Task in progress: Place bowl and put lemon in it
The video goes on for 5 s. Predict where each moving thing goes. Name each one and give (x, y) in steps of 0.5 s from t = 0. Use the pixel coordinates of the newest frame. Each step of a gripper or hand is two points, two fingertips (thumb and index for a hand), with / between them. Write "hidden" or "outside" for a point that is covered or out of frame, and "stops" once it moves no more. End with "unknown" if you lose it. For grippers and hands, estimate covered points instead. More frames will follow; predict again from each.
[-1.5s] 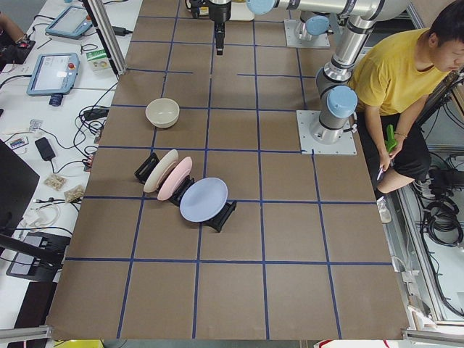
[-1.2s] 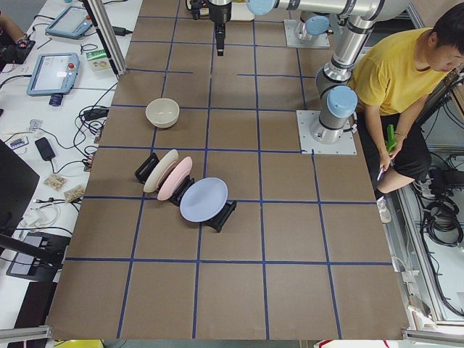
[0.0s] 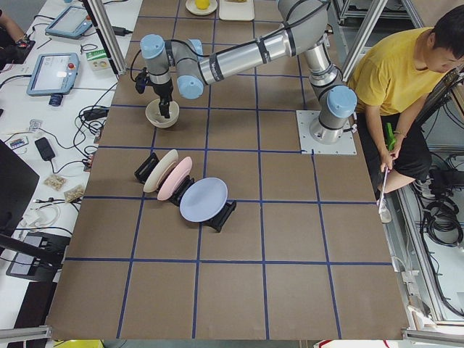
cream bowl: (162, 113) (162, 113) (162, 113) (162, 113) (167, 104) (178, 82) (188, 70) (198, 68) (208, 66) stops
green-handled reacher stick: (386, 165) (386, 166) (387, 167) (387, 168) (386, 169) (384, 171) (383, 172) (383, 172) (383, 171) (411, 137) (438, 106)
hand on the left: (390, 166)/(386, 173) (390, 167)/(386, 175) (390, 168)/(387, 176) (390, 168)/(387, 176) (388, 161)/(385, 169) (389, 149)/(383, 157) (390, 141)/(383, 151) (390, 139)/(382, 150) (389, 138)/(381, 149) (404, 122)/(398, 131) (424, 106)/(420, 112)
hand on the right: (393, 150)/(391, 159) (393, 151)/(390, 160) (393, 151)/(390, 159) (392, 148)/(389, 157) (391, 148)/(389, 156) (390, 148)/(388, 157) (400, 134)/(400, 141) (422, 104)/(427, 105) (444, 73)/(453, 69) (432, 66)/(435, 67) (422, 58)/(418, 64)
robot's left gripper: (168, 119)/(170, 103) (162, 138)/(165, 122) (162, 136)/(163, 121) (164, 131)/(164, 129) (166, 127)/(166, 127) (174, 99)/(174, 99) (191, 79)/(191, 79) (199, 75)/(199, 75) (208, 77)/(208, 77) (201, 76)/(202, 66) (201, 68)/(204, 55)
robot's right gripper: outside outside outside (199, 5)/outside (201, 7)/(203, 1) (202, 1)/outside outside outside outside (201, 2)/outside (199, 10)/(202, 4)

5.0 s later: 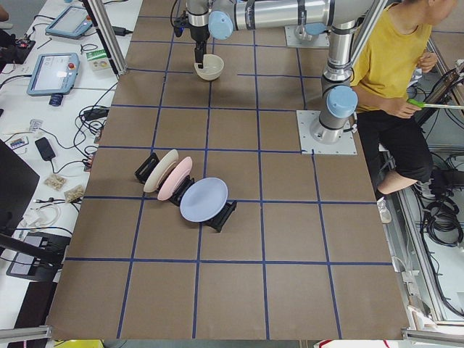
yellow lemon: hidden hidden (200, 46) (202, 52) (206, 62) (208, 67) stops
green-handled reacher stick: (438, 106) hidden hidden hidden hidden hidden (463, 120) (462, 117) (462, 113) stops
hand on the left: (418, 108)/(414, 114) (463, 92)/(463, 101) outside outside (463, 118)/(463, 128) (463, 118)/(462, 127) (463, 118)/(461, 126) (462, 117)/(460, 124) stops
hand on the right: (422, 59)/(418, 65) (420, 48)/(416, 56) outside outside outside outside outside outside (450, 40)/(447, 50) outside outside
robot's left gripper: (201, 68)/(204, 55) (211, 60)/(213, 45) (217, 59)/(219, 45) (223, 59)/(224, 45) stops
robot's right gripper: (199, 9)/(202, 4) (196, 24)/(200, 19) (197, 44)/(199, 38) (201, 61)/(203, 54) (204, 70)/(206, 63) (208, 73)/(210, 66) (207, 69)/(210, 59) (208, 37)/(210, 27) outside outside outside

